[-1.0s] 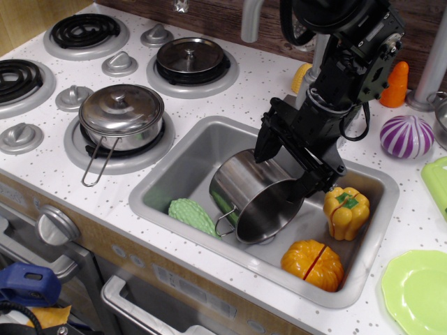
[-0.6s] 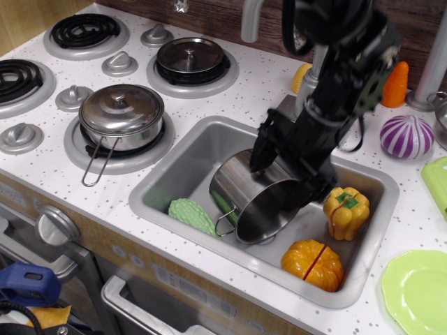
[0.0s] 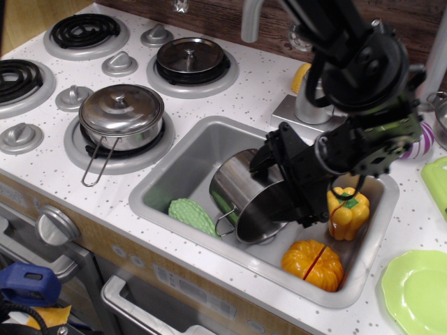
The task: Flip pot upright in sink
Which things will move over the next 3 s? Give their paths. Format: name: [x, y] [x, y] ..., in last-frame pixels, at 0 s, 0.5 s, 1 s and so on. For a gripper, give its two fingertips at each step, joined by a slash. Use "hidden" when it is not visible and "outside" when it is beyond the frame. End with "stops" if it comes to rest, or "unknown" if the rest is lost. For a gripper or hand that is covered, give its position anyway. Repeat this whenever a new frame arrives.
steel pot with two handles: [256, 196] [247, 198] [247, 193] [244, 191] [253, 198] [245, 198] [246, 198]
black robot gripper: [252, 170]/[270, 217] [239, 165]/[254, 208] [235, 164]/[245, 183] [221, 161]/[229, 173] [217, 173]/[222, 179] [207, 164]/[217, 181] [202, 156]/[221, 191]

